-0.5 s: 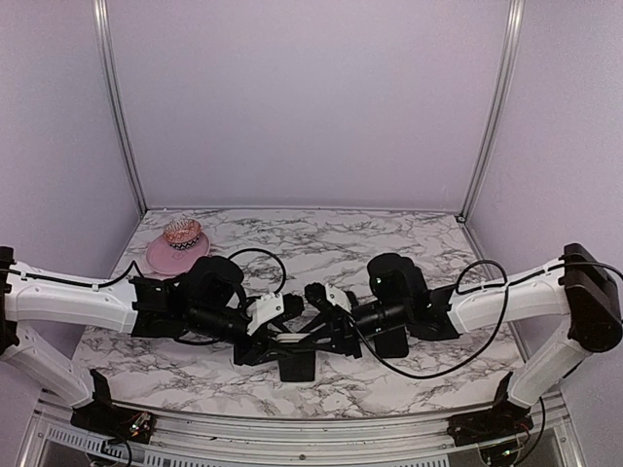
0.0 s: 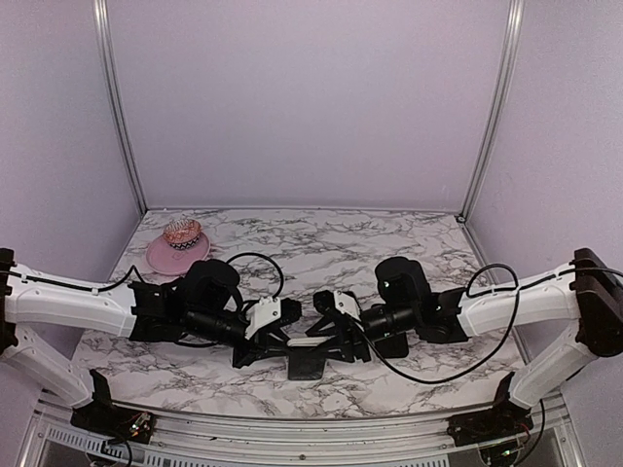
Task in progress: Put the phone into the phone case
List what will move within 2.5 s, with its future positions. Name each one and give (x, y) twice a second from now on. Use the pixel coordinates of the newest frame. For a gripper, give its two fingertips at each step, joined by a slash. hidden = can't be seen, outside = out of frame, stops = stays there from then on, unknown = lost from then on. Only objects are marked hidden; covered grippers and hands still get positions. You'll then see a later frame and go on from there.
black phone: (307, 359) (308, 359) (304, 345) (302, 343) (301, 346) (304, 351)
whitish phone case: (307, 358) (308, 359) (304, 345) (302, 343) (301, 348) (304, 352)
robot's left gripper: (292, 346)/(293, 352) (293, 342)/(294, 352) (289, 343)/(291, 360) (267, 315)/(282, 350) (218, 268)/(252, 278) (148, 246)/(185, 241)
robot's right gripper: (309, 354)/(307, 335) (315, 351)/(315, 347) (313, 332)/(313, 328) (310, 326)/(310, 324) (312, 328)/(325, 325) (368, 239)/(397, 232)

